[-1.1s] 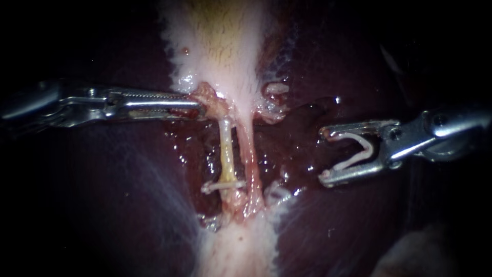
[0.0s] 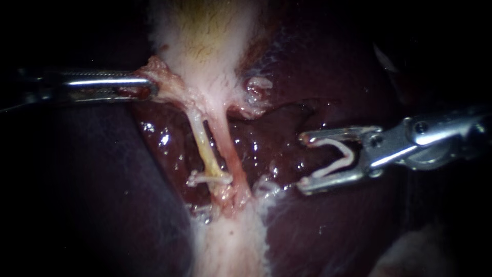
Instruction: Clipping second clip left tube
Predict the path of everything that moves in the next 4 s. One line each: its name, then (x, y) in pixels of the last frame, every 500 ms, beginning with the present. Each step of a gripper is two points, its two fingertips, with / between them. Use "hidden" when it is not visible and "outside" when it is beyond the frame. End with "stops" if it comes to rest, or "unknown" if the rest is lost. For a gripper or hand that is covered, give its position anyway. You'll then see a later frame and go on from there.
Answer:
white surgical clip: (334, 158) (274, 169) (246, 171) (240, 167) (222, 168) (212, 183) (207, 205) (204, 211) (200, 208)
white surgical clip: (209, 179) (211, 180) (210, 181) (209, 181) (207, 182) (202, 187) (198, 204) (196, 209) (196, 208)
yellowish tube: (205, 148) (206, 149) (206, 150) (206, 150) (205, 151) (201, 154) (198, 166) stops
right gripper: (301, 138)/(299, 188) (243, 152)/(239, 199) (221, 155)/(212, 198) (218, 151)/(207, 191) (204, 153)/(195, 194) (189, 168)/(184, 208) (175, 193)/(178, 237) (170, 202)/(176, 243) (169, 207)/(173, 230)

